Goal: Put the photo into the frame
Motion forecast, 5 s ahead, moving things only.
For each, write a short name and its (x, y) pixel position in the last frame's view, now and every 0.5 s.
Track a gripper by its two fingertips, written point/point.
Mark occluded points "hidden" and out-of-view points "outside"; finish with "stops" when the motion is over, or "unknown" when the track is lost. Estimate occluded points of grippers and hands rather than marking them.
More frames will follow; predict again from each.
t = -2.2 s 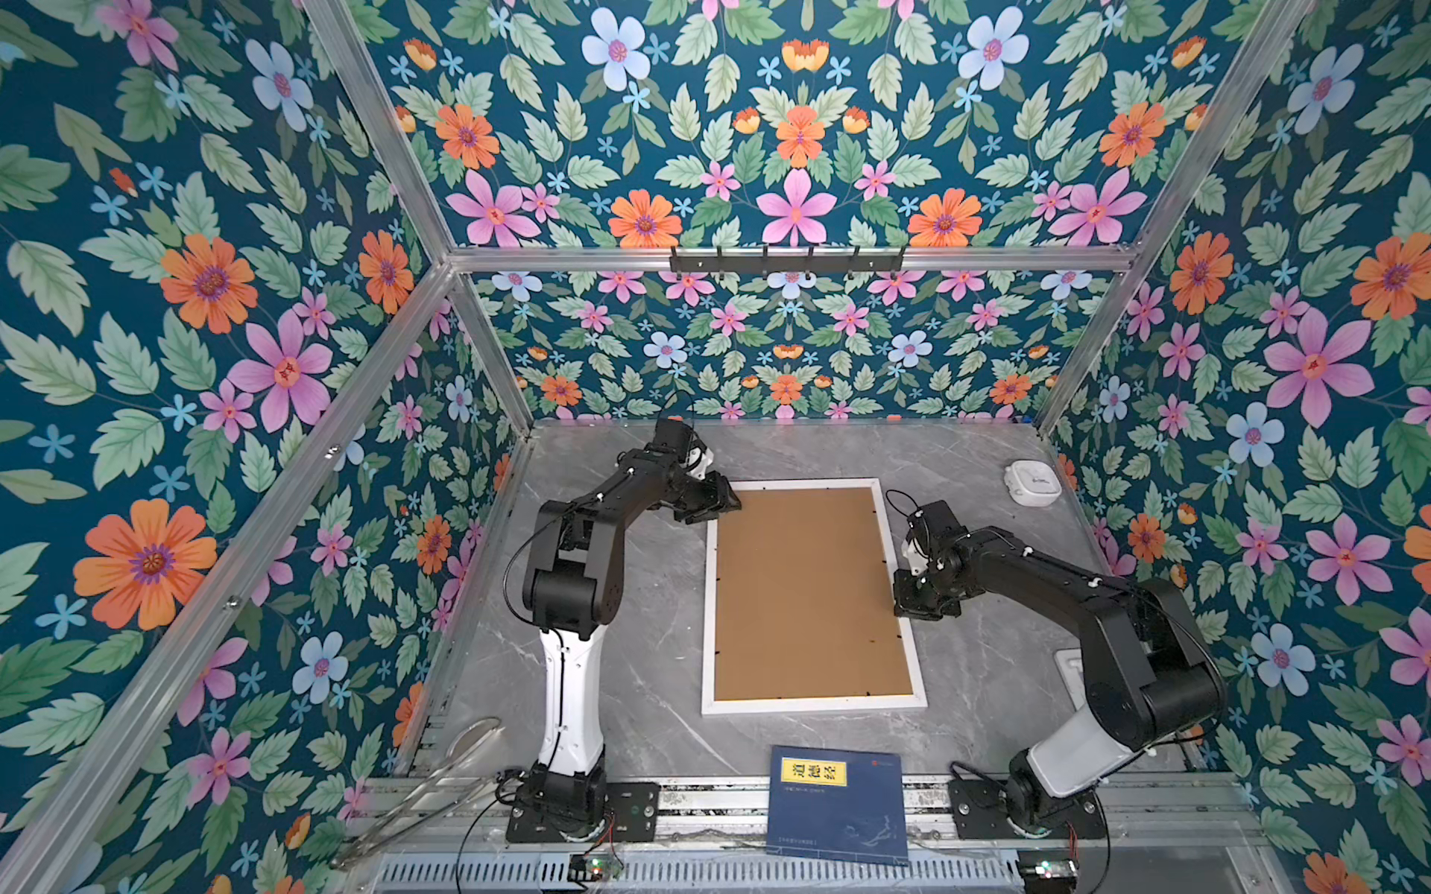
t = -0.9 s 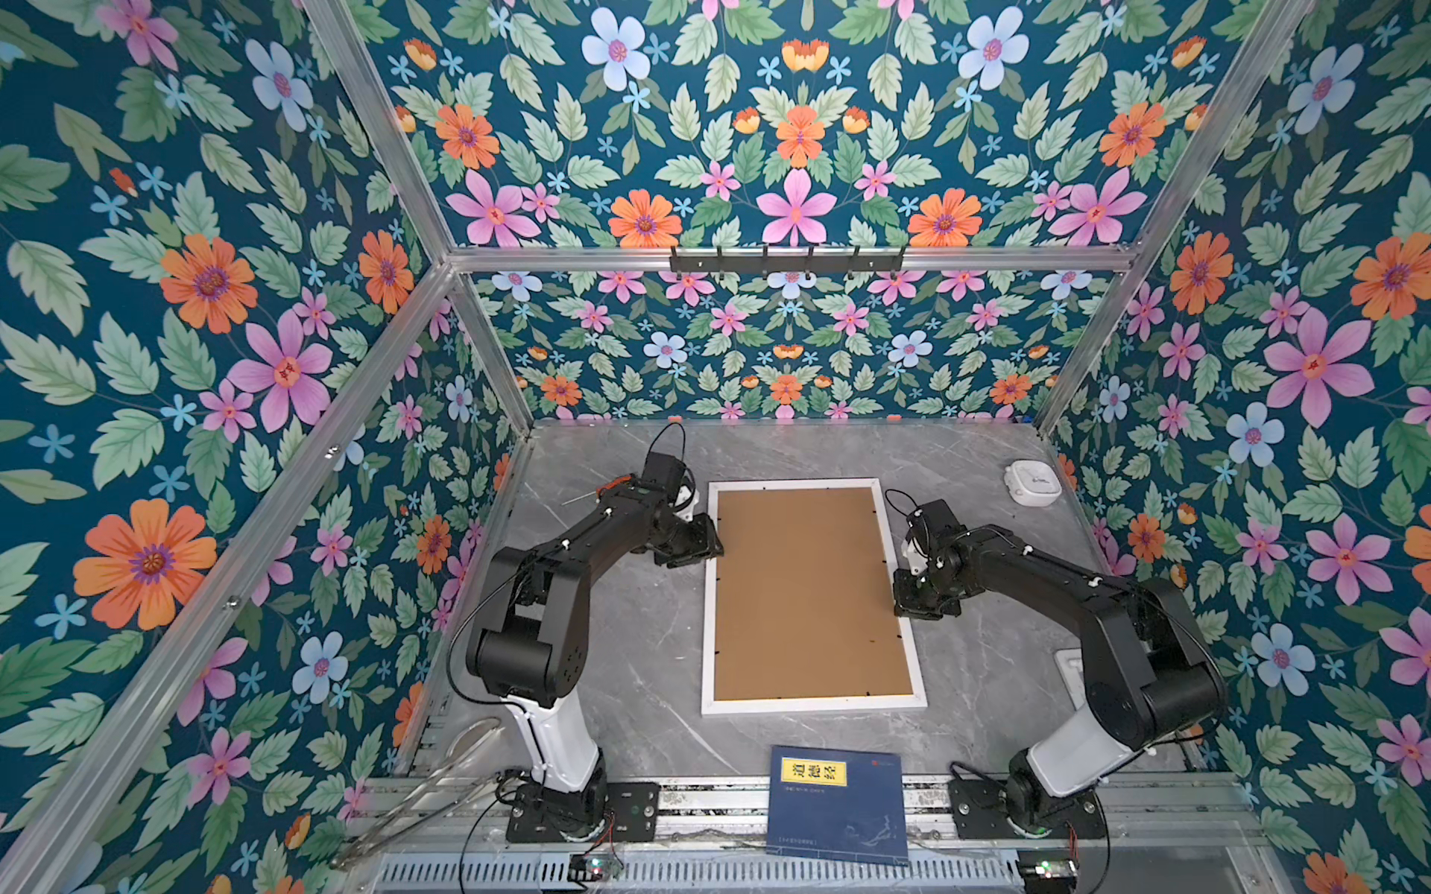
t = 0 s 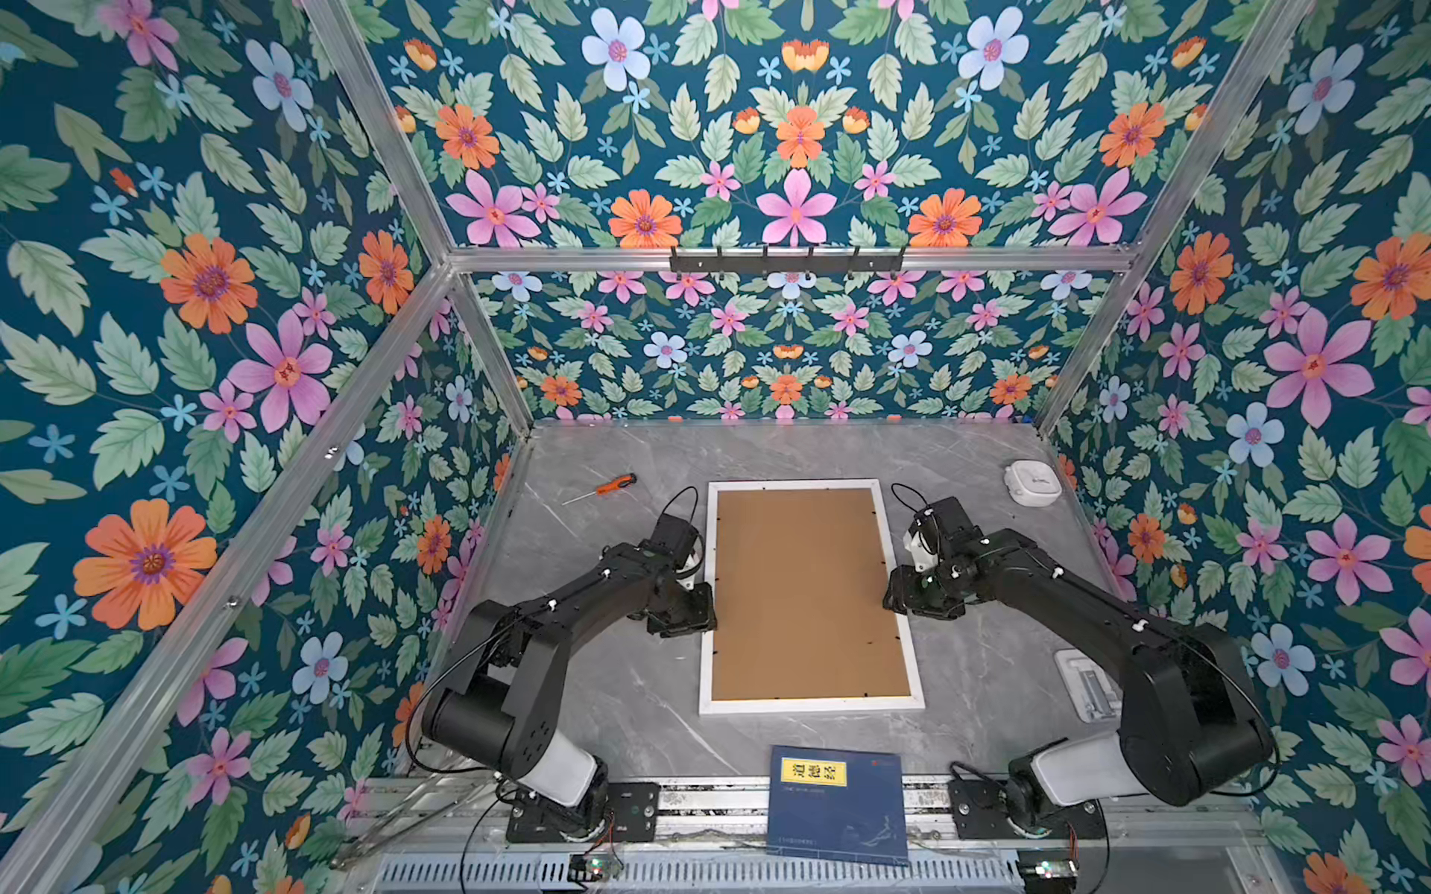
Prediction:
robot's right gripper: (884, 605)/(914, 609) (820, 664)/(854, 635) (782, 691)/(810, 650) (776, 703)/(801, 661) (776, 697)/(802, 657) (777, 693)/(801, 654) (776, 686)/(798, 647) (781, 670)/(806, 632) (793, 592)/(825, 569) (789, 517)/(817, 512) (784, 485)/(803, 492)

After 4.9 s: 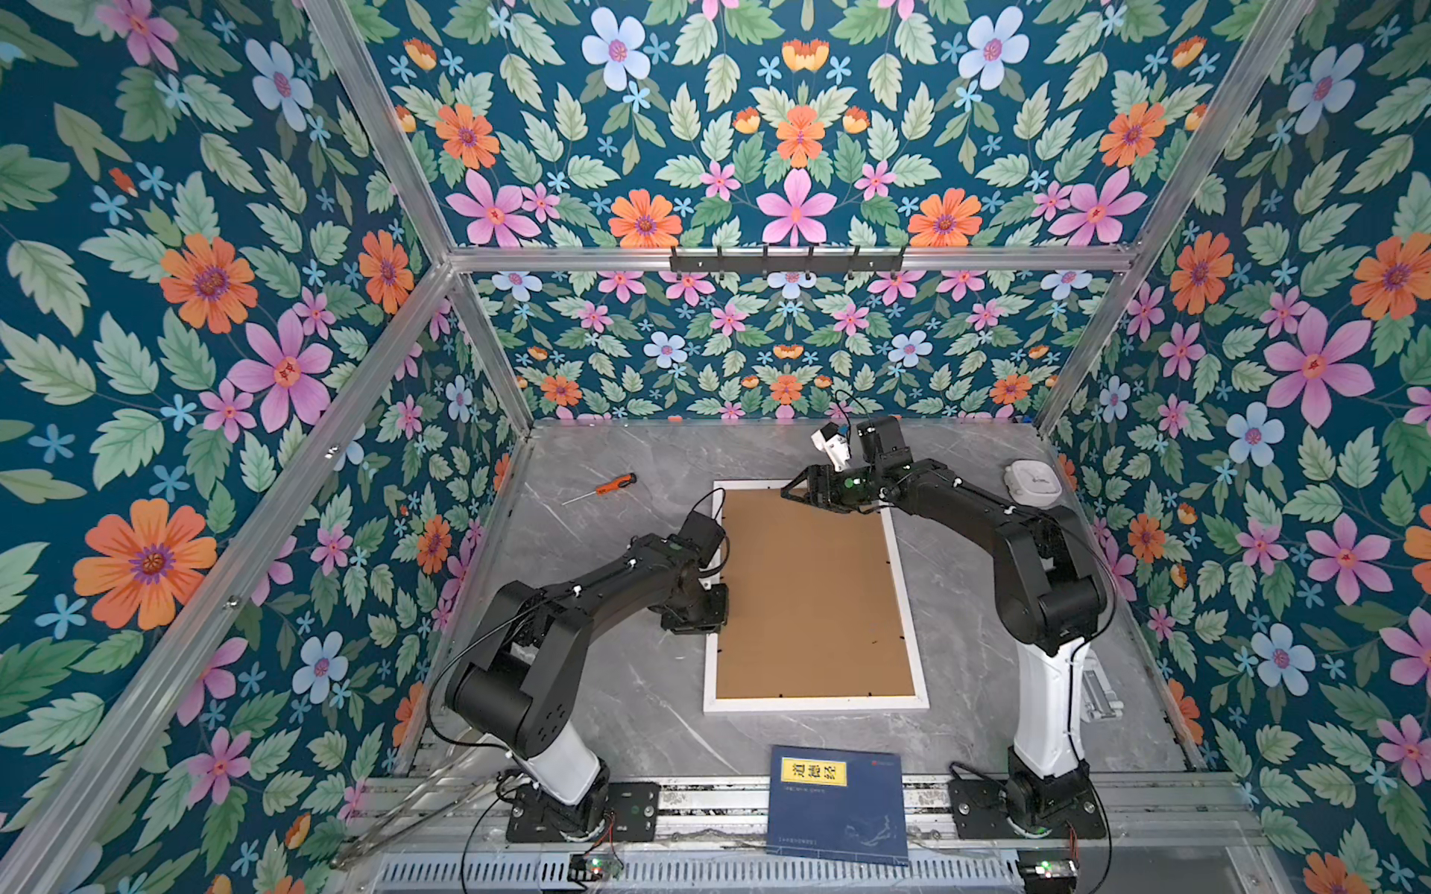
white picture frame: (807, 586) (821, 586) (821, 586) (821, 586) (821, 586) (822, 586) (823, 585) (825, 583) (834, 579) (845, 564) (851, 552)
robot's left gripper: (711, 631)/(719, 630) (724, 628)/(732, 628) (724, 629)/(732, 629) (724, 629)/(732, 629) (724, 630)/(732, 630) (724, 631)/(732, 631) (726, 630)/(733, 630) (726, 629)/(734, 628) (734, 623)/(742, 622) (747, 605)/(754, 603) (757, 590)/(765, 588)
robot's right gripper: (784, 491)/(804, 496) (781, 465)/(798, 475) (775, 462)/(789, 474) (773, 468)/(786, 480) (773, 473)/(786, 482) (772, 476)/(785, 484) (769, 489)/(781, 499) (782, 468)/(798, 476) (811, 495)/(834, 503) (831, 540)/(862, 544) (849, 576)/(884, 577)

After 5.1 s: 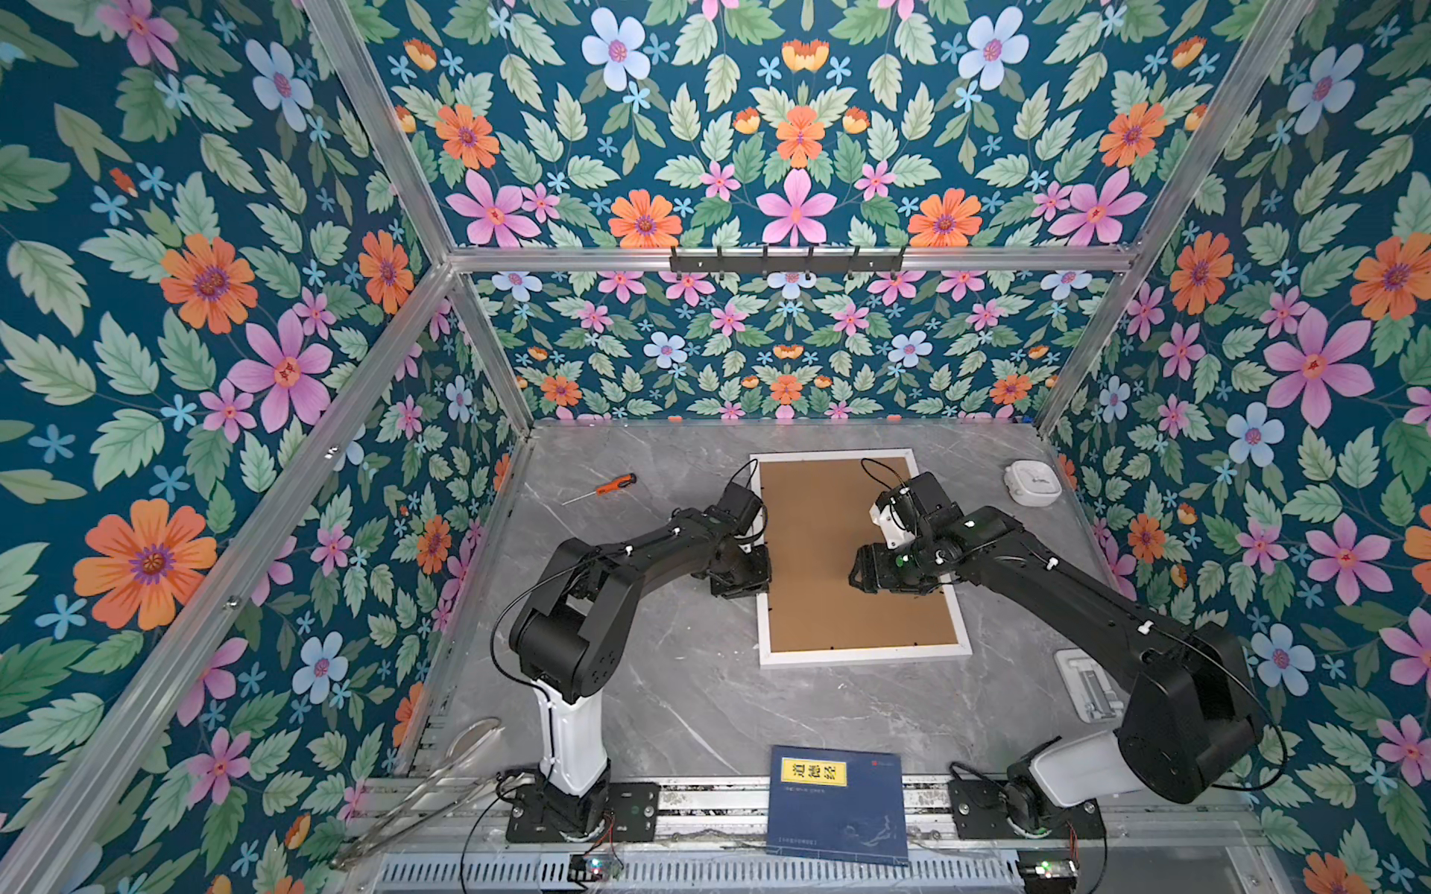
robot's left gripper: (756, 590)/(765, 587) (742, 575)/(749, 574) (743, 569)/(750, 568) (742, 564)/(749, 563) (746, 564)/(751, 564) (731, 588)/(747, 587) (737, 587)/(753, 586) (740, 600)/(754, 600) stops
robot's right gripper: (851, 580)/(886, 581) (824, 624)/(862, 602) (789, 655)/(818, 608) (769, 669)/(788, 623) (760, 658)/(773, 621) (767, 651)/(783, 616) (795, 646)/(823, 610) (799, 649)/(830, 613) (797, 654)/(825, 616) (776, 660)/(795, 618) (764, 643)/(778, 609)

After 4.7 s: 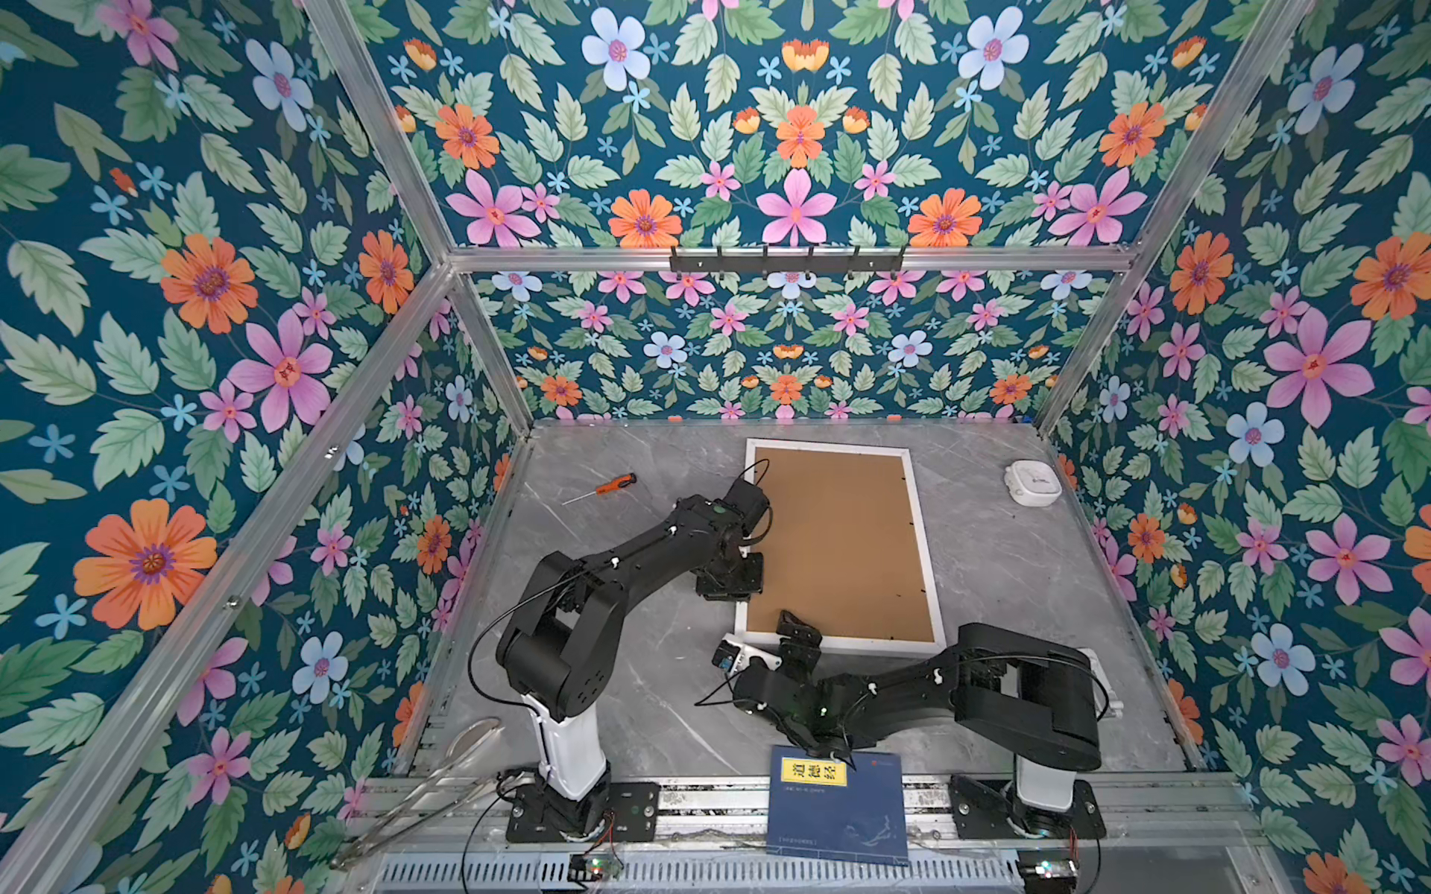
white picture frame: (834, 539) (830, 541) (830, 539) (831, 532) (824, 516) (809, 492) (818, 467) (841, 469) (828, 483) (817, 495) (807, 503)
robot's left gripper: (741, 599)/(747, 599) (738, 601)/(744, 600) (730, 600)/(746, 600) (673, 576)/(704, 570) (644, 569)/(674, 557) (648, 573)/(677, 560) (650, 571)/(679, 559) (658, 570)/(684, 557) (671, 576)/(697, 562) stops
robot's right gripper: (770, 652)/(788, 613) (766, 639)/(776, 612) (770, 629)/(774, 614) (766, 617)/(771, 603) (753, 585)/(763, 571) (762, 540)/(779, 527) (822, 516)/(841, 511) (869, 533)/(885, 533) (874, 545)/(885, 549) (867, 567)/(876, 574) (865, 579)/(872, 588)

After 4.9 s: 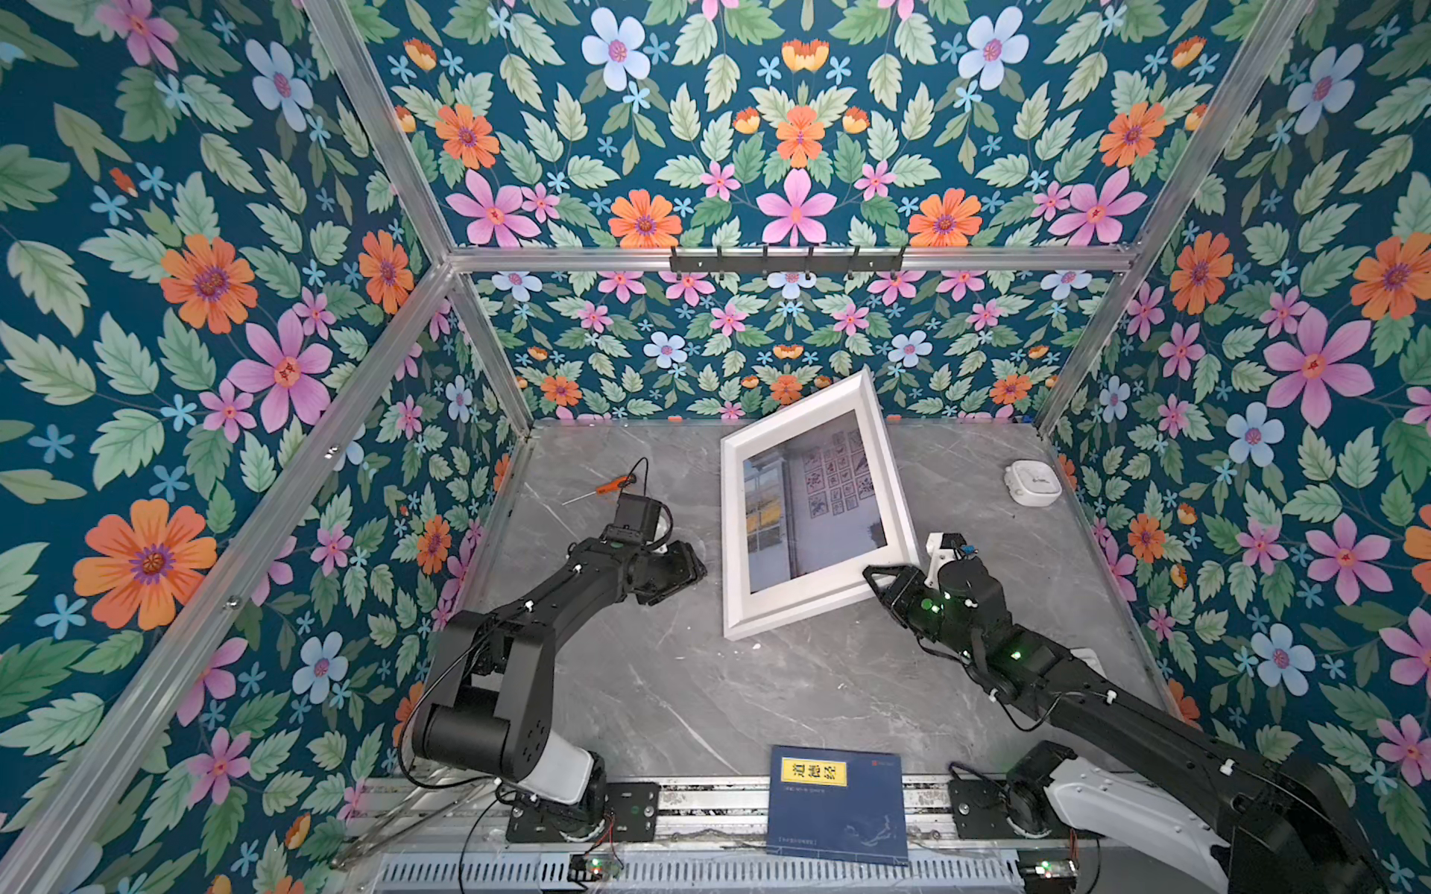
white picture frame: (812, 501) (789, 514) (782, 537) (775, 550) (768, 560) (762, 565) (763, 565) (769, 559) (778, 549) stops
robot's left gripper: (679, 584)/(704, 571) (678, 582)/(704, 568) (678, 580)/(704, 566) (669, 592)/(697, 579) (670, 597)/(697, 583) (673, 596)/(700, 582) (673, 597)/(700, 583) (678, 579)/(705, 567) (689, 549)/(715, 538) (693, 549)/(718, 537) (660, 536)/(703, 524)
robot's right gripper: (866, 578)/(873, 586) (855, 593)/(861, 603) (853, 624)/(858, 637) (855, 635)/(861, 649) (853, 641)/(859, 655) (864, 636)/(893, 672) (854, 606)/(905, 622) (849, 622)/(901, 628) (842, 622)/(888, 636) (849, 627)/(896, 645) (895, 587)/(950, 598)

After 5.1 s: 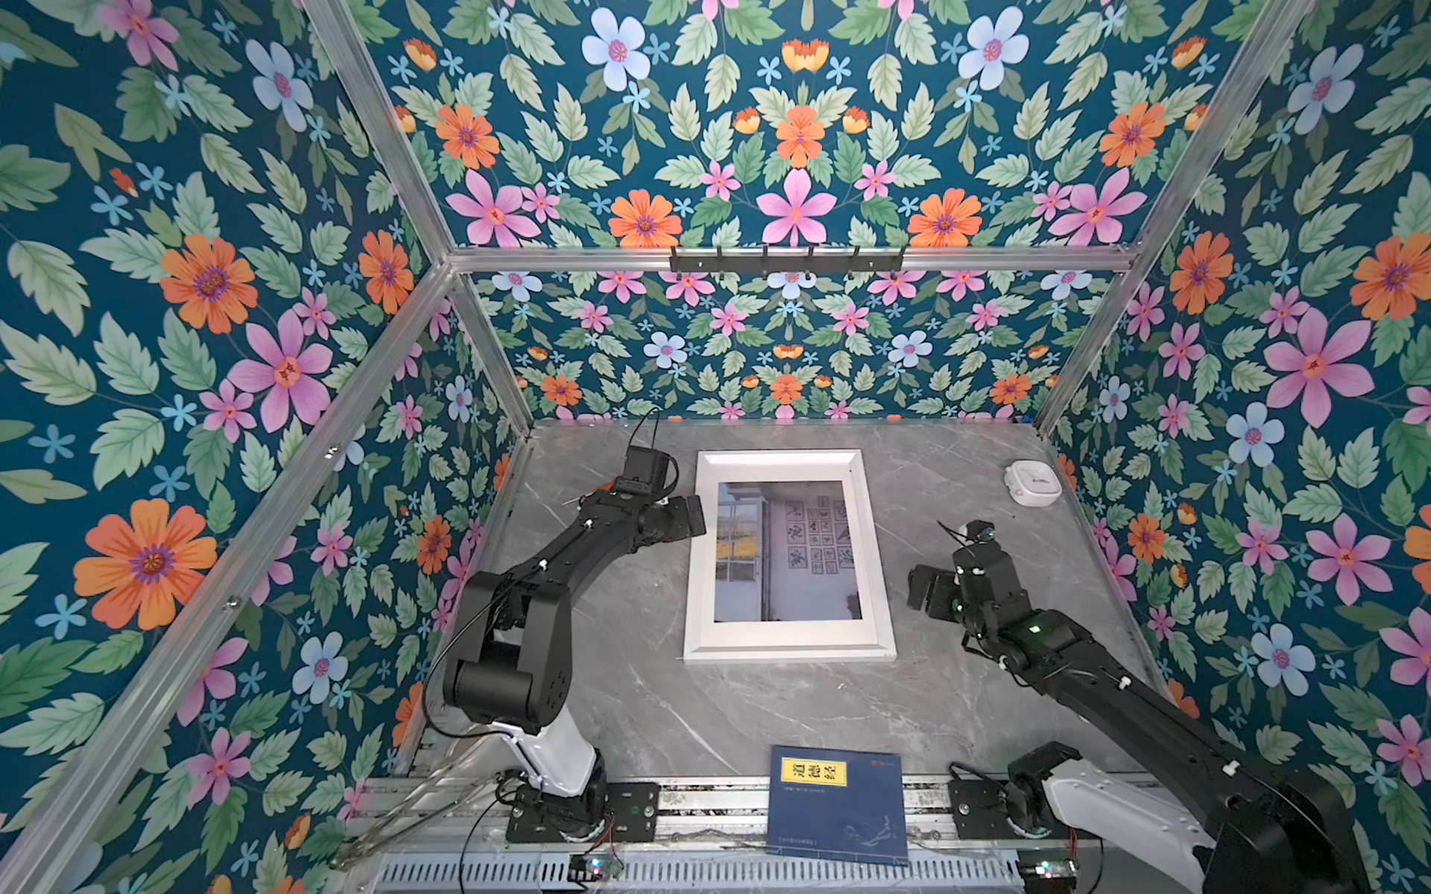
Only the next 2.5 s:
robot's left gripper: (650, 531)/(698, 520) (580, 535)/(635, 533) (561, 549)/(615, 543) stops
robot's right gripper: (910, 577)/(965, 588) (956, 565)/(1016, 574) (951, 563)/(1010, 566) (953, 557)/(1009, 561) (960, 541)/(1014, 548) (958, 543)/(1011, 549)

